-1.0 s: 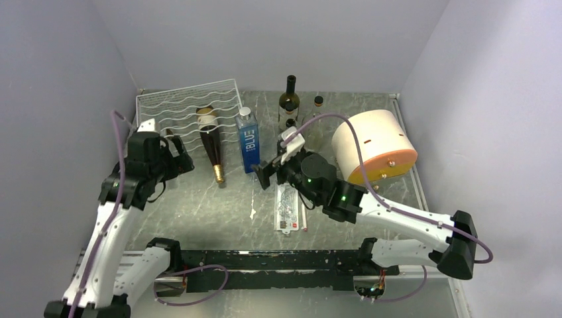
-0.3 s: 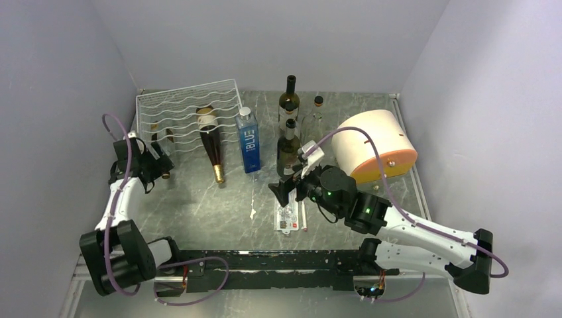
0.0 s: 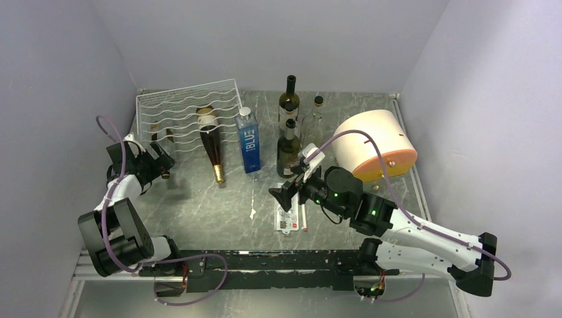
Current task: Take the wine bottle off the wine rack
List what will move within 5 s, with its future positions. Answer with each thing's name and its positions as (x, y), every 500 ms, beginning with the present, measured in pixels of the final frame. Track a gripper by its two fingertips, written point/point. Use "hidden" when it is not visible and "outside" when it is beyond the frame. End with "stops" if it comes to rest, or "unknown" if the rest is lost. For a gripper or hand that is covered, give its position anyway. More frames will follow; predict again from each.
clear glass bottle with gold cap: (163, 147) (163, 147) (164, 148) (165, 153) (168, 162) (174, 172) (181, 181) (185, 187) (189, 190) (191, 191) (200, 197)
robot's left gripper: (155, 174)/(174, 162) (163, 172)/(175, 162) (168, 169)/(173, 166) (172, 177)/(176, 173) (177, 182)/(180, 177) (182, 194)/(186, 188) (177, 197)/(182, 192) (179, 205)/(185, 201) (181, 206)/(187, 203) (181, 206)/(187, 203) (170, 196)/(194, 187)
robot's right gripper: (270, 188)/(290, 168) (268, 194)/(287, 171) (268, 194)/(287, 171) (268, 194)/(286, 172) (261, 196)/(279, 173) (243, 206)/(259, 182) (218, 224)/(227, 195) (203, 225)/(206, 195) (192, 209)/(192, 180) (189, 206)/(189, 182) (194, 205)/(198, 183)

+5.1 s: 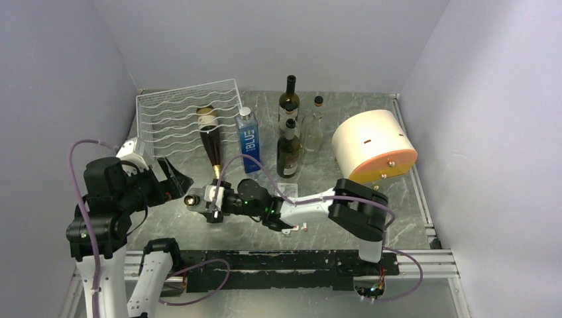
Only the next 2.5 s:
clear glass bottle with gold cap: (204, 199) (223, 188) (243, 177) (258, 169) stops
robot's left gripper: (168, 186)/(192, 179) (159, 174)/(184, 167) (163, 173)/(186, 164) (166, 173)/(189, 164) (160, 165)/(184, 156) (149, 121)/(176, 116)
robot's right gripper: (199, 210)/(203, 189) (232, 199)/(242, 182) (250, 175)/(265, 163) (248, 175)/(268, 159) (247, 159)/(270, 141) (272, 119)/(303, 104)

